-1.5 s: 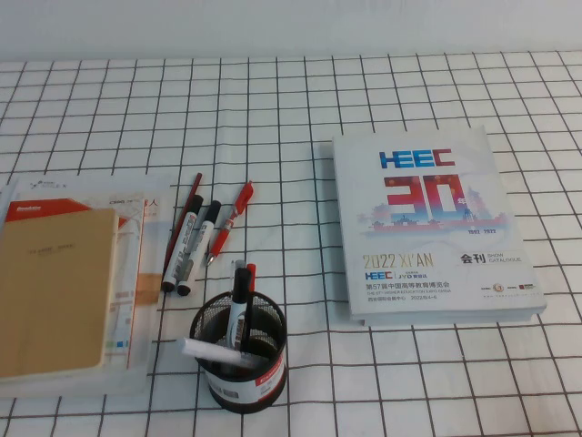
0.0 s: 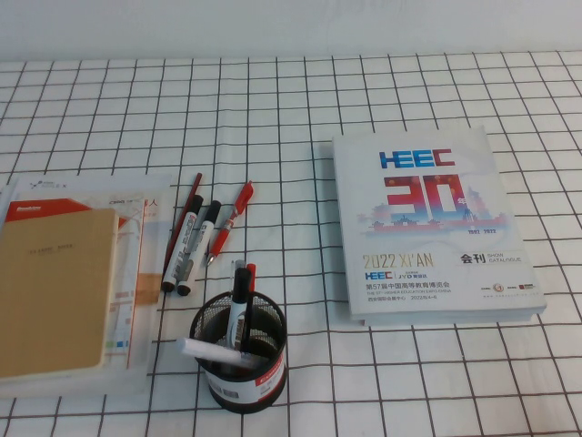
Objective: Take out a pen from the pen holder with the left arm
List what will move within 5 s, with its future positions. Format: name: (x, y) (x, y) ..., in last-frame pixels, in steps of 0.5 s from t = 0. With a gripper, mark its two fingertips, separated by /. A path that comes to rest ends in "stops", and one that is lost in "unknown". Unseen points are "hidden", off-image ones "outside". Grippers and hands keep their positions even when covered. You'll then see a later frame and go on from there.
black robot gripper: outside outside outside outside outside (16, 276)/(66, 276) (42, 283)/(91, 282) (85, 295)/(133, 292) (144, 325)/(187, 345) (134, 327)/(182, 346) (135, 322)/(184, 334)

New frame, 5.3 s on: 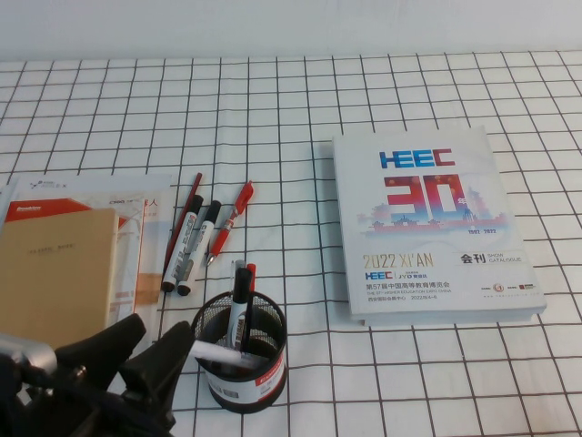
white pen: (224, 355) (224, 355) (224, 355) (224, 355) (222, 354) (220, 352) (219, 345) (225, 341) (244, 332) (246, 305) (234, 270)
black mesh pen holder: (240, 351) (240, 351) (240, 351) (241, 351) (239, 354) (235, 354) (234, 354) (234, 354) (245, 361) (253, 366) (254, 365)
black-capped white marker: (236, 320) (236, 320) (236, 320) (236, 320) (232, 322) (227, 321) (226, 320) (226, 320) (245, 332) (258, 340) (260, 340)
red-capped pen: (247, 319) (247, 319) (247, 319) (247, 319) (246, 321) (245, 323) (244, 323) (244, 323) (262, 333) (275, 340) (277, 340)
grey-capped pen: (238, 315) (238, 315) (238, 315) (238, 315) (237, 317) (236, 318) (236, 318) (236, 318) (254, 329) (268, 336) (269, 336)
black robot gripper: (140, 320)/(188, 328) (151, 318)/(198, 320) (161, 316)/(207, 313) (176, 309)/(220, 303) (186, 303)/(211, 301) (193, 298)/(210, 298) (190, 288)/(206, 289) (206, 278)/(224, 277) (260, 250)/(278, 255) (280, 222)/(296, 231) (266, 201)/(281, 210)

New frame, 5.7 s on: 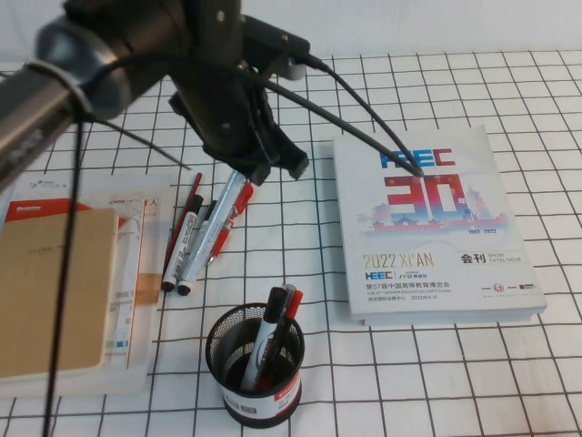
white pen: (216, 220) (227, 228) (232, 236) (230, 242) (234, 247) stops
black robot gripper: (246, 173)/(260, 181) (252, 184)/(267, 193) (254, 195)/(270, 205) (249, 183)/(266, 192) (241, 137)/(259, 146) (161, 91)/(185, 102) (67, 232)/(111, 240) (27, 249)/(50, 257) outside outside outside

